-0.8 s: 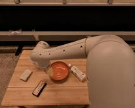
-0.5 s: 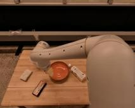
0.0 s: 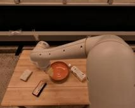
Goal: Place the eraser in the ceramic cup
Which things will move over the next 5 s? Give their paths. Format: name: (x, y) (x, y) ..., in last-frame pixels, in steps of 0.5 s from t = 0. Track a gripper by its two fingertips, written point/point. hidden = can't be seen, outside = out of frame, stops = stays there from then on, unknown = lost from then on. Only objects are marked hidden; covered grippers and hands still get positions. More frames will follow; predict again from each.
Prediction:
robot's right gripper: (51, 77)/(38, 69) (51, 77)/(38, 69) (51, 77)/(38, 69) (51, 77)/(38, 69) (50, 78)/(37, 70) (43, 86)/(28, 79) (41, 94)/(25, 89) (42, 97)/(28, 91) (42, 96)/(28, 90) (42, 95)/(30, 89) (39, 94)/(34, 91)

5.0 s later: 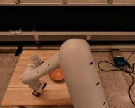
black whiteboard eraser: (39, 88) (39, 84) (39, 80) (36, 74) (33, 68) (32, 63) (31, 62) (31, 60) (32, 60) stops
robot's right gripper: (39, 94)/(34, 91) (37, 90)/(36, 89) (36, 84)/(36, 83) (33, 78)/(32, 77) (30, 72)/(29, 71) (28, 67)/(27, 66) (28, 65)/(27, 64) (28, 65)/(27, 64) (28, 64)/(28, 63) (28, 63)/(27, 62) (30, 65)/(25, 60)

